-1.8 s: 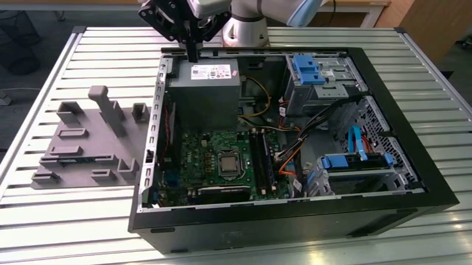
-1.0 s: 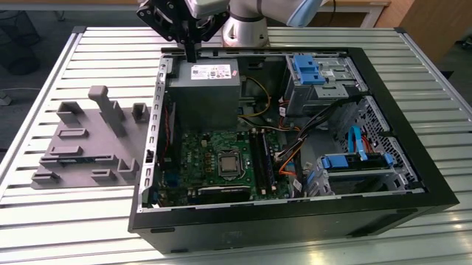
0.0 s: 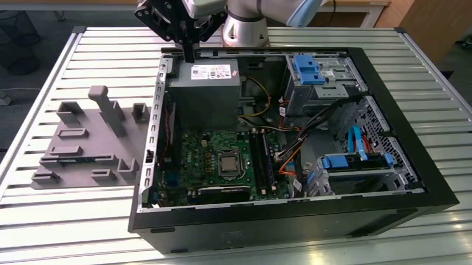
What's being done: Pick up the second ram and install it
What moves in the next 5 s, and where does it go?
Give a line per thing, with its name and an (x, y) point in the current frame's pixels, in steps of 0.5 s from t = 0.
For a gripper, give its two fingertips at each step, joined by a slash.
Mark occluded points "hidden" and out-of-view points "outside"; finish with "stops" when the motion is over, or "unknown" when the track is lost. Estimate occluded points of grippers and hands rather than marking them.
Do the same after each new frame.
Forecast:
gripper: (191, 63)/(191, 63) (190, 63)/(189, 63) (188, 63)/(188, 63) (186, 63)/(186, 63) (184, 63)/(183, 63) (182, 63)/(182, 63) (181, 64)/(180, 64) (180, 64)/(180, 64) stops

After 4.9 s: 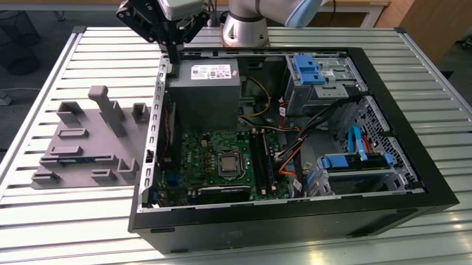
gripper: (176, 64)/(176, 64) (175, 64)/(175, 64) (174, 64)/(174, 64) (173, 64)/(172, 64) (171, 64)/(171, 64) (169, 65)/(168, 65) (166, 65)/(166, 65) (163, 65)/(162, 65) (158, 65)/(158, 65) (153, 65)/(153, 65) (148, 65)/(148, 65)

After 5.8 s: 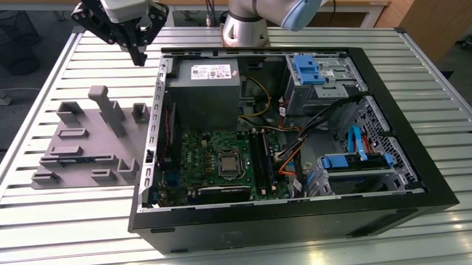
gripper: (141, 66)/(140, 66) (137, 66)/(137, 66) (133, 66)/(133, 66) (130, 66)/(129, 66) (126, 67)/(125, 67) (121, 67)/(121, 67) (117, 67)/(117, 67) (112, 67)/(112, 67) (108, 68)/(108, 68) (104, 69)/(104, 69) (100, 75)/(100, 75)

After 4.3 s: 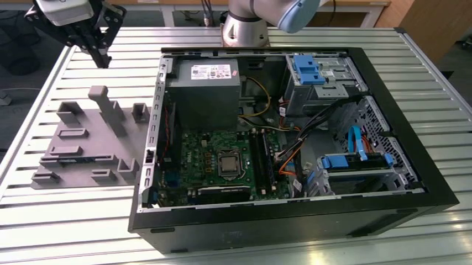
gripper: (106, 68)/(105, 68) (102, 73)/(101, 73) (100, 76)/(99, 76) (92, 77)/(91, 77) (83, 78)/(82, 78) (78, 78)/(78, 78) (78, 78)/(78, 78) (77, 78)/(77, 78) (75, 81)/(75, 81) (69, 84)/(68, 84) (62, 86)/(61, 86)

